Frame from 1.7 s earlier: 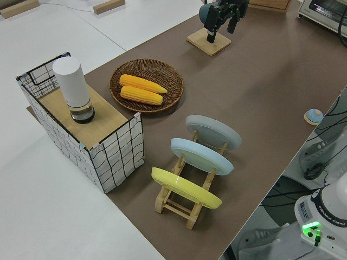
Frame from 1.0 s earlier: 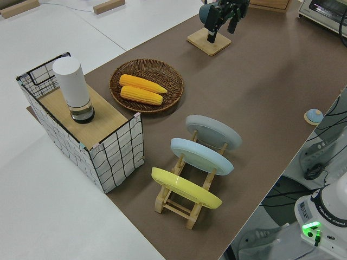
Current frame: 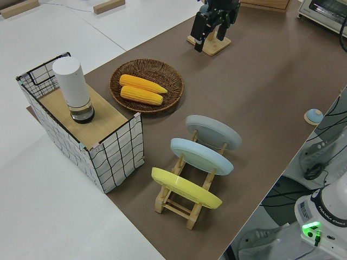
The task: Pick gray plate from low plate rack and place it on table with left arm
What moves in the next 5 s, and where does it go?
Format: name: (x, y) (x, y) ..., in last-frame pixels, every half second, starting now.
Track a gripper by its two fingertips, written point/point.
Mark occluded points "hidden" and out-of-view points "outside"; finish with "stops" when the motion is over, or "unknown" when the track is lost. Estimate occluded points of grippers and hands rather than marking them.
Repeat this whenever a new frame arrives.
gray plate: (214, 133) (214, 133) (214, 133) (214, 133) (214, 133) (214, 133) (214, 132) (215, 131) (219, 119) (226, 102) (239, 86)
robot's left gripper: (218, 39)/(199, 49) (209, 55)/(188, 69) (213, 68)/(193, 83) (219, 86)/(200, 102) (214, 105)/(197, 122) (214, 120)/(197, 137) (211, 126)/(201, 136) (207, 130)/(206, 131) (209, 123)/(207, 125) (216, 100)/(215, 101) (234, 69)/(233, 70)

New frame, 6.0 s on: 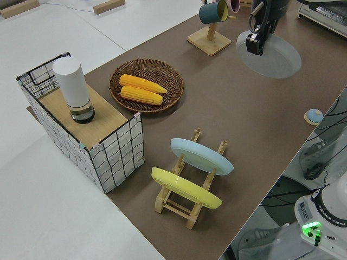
gray plate: (269, 55) (270, 62) (271, 69) hidden hidden hidden hidden hidden hidden (245, 115) (245, 115)
robot's left gripper: (257, 54)/(256, 55) (264, 57)/(263, 59) (261, 68)/(260, 69) (257, 80)/(256, 82) (255, 91)/(254, 93) (252, 99)/(250, 101) (245, 106)/(244, 107) (243, 108)/(242, 109) (246, 104)/(239, 112) (246, 97)/(229, 115) (238, 89)/(221, 107)

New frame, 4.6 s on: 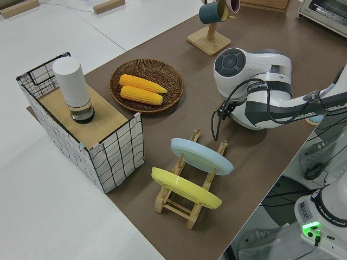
robot's left gripper: (245, 97)/(228, 114) (237, 87)/(220, 105) (235, 69)/(218, 87) (231, 41)/(214, 61) (231, 23)/(214, 41) (235, 13)/(219, 32) (245, 13)/(229, 31) (247, 15)/(231, 30) (236, 24)/(220, 39) (237, 23)/(220, 38) (235, 27)/(218, 40)

